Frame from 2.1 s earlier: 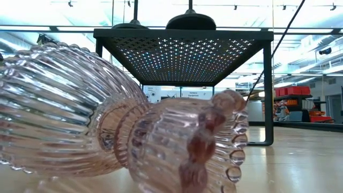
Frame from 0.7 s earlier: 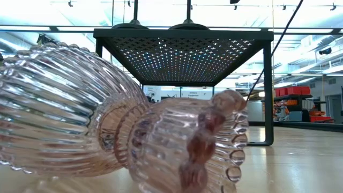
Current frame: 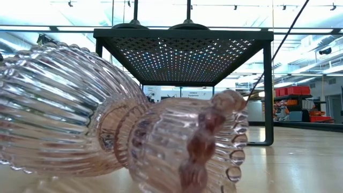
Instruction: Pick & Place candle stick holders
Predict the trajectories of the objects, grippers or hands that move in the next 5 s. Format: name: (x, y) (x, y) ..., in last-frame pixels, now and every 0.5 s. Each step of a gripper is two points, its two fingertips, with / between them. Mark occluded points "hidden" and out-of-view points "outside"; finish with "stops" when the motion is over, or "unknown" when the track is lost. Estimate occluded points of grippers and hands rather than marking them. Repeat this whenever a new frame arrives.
robot's right gripper: outside outside outside outside outside outside outside outside outside outside (292, 36)/(292, 37)

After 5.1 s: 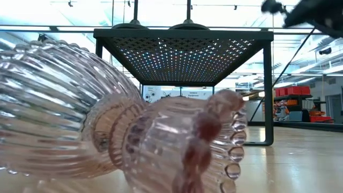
black metal candlestick holder: (327, 23) (298, 14) (271, 9) (252, 11) (245, 16) (238, 20) (234, 20) stops
robot's right gripper: (283, 23)/(283, 23) outside outside outside outside outside outside outside outside outside outside

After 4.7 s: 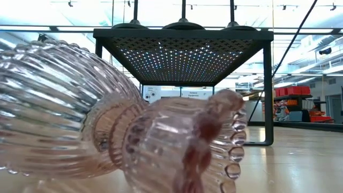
robot's right gripper: outside outside (269, 21)/(274, 30) (271, 47)/(276, 55) (247, 69)/(252, 75) (236, 86)/(242, 88) (238, 98)/(245, 99) (233, 111)/(239, 111) (229, 126)/(235, 125) (232, 128)/(236, 127) (239, 121)/(243, 121)

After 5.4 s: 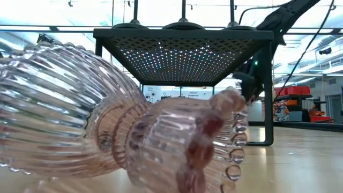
pink ribbed glass candle holder: (233, 98) (237, 72) (228, 40) (211, 29) (199, 28) (194, 22) (193, 20) (194, 25) stops
robot's left gripper: outside outside outside outside outside (160, 9)/(156, 10) (170, 12)/(167, 13) (177, 12)/(173, 13) (185, 16)/(175, 21) (192, 23)/(179, 29) (188, 23)/(175, 27)
robot's right gripper: (243, 105)/(247, 105) (240, 80)/(243, 82) (227, 47)/(230, 51) (215, 30)/(217, 38) (202, 35)/(205, 44) (196, 31)/(198, 41) (196, 25)/(197, 35) (197, 28)/(199, 38) (197, 28)/(199, 38) (201, 29)/(201, 39) (202, 30)/(202, 40)

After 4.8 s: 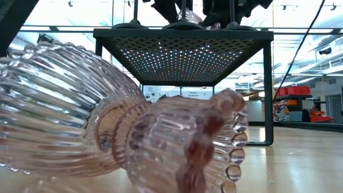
pink ribbed glass candle holder: (196, 22) (194, 26) (192, 25) (189, 22) (188, 20) (182, 17) (168, 13) hidden (143, 2) (146, 12) hidden
robot's left gripper: (191, 22)/(178, 27) (185, 24)/(171, 27) (191, 20)/(179, 22) (192, 26)/(182, 28) (188, 39)/(180, 41) (185, 37)/(179, 41) (171, 23)/(167, 23) (162, 2)/outside (158, 0)/outside (161, 27)/(160, 18) (154, 41)/(154, 32)
robot's right gripper: (202, 29)/(202, 39) (201, 32)/(202, 41) (196, 27)/(197, 36) (192, 14)/(192, 25) (192, 14)/(192, 25) (192, 14)/(191, 25) outside/(203, 8) (217, 14)/(217, 23) (224, 33)/(224, 40) (225, 42)/(225, 47) (219, 39)/(220, 44)

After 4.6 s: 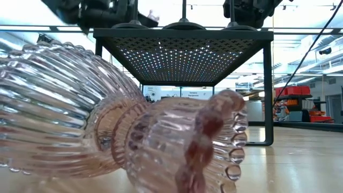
robot's left gripper: (159, 32)/(159, 23) (156, 47)/(156, 38) (162, 57)/(162, 48) (164, 62)/(164, 53) (165, 65)/(166, 56) (170, 68)/(171, 60) (170, 70)/(171, 60) (171, 68)/(172, 58) (171, 64)/(172, 54) (171, 55)/(171, 45) (165, 30)/(163, 18)
robot's right gripper: (225, 43)/(225, 48) (218, 38)/(219, 43) (217, 37)/(218, 42) (214, 34)/(215, 39) (211, 30)/(212, 36) stops

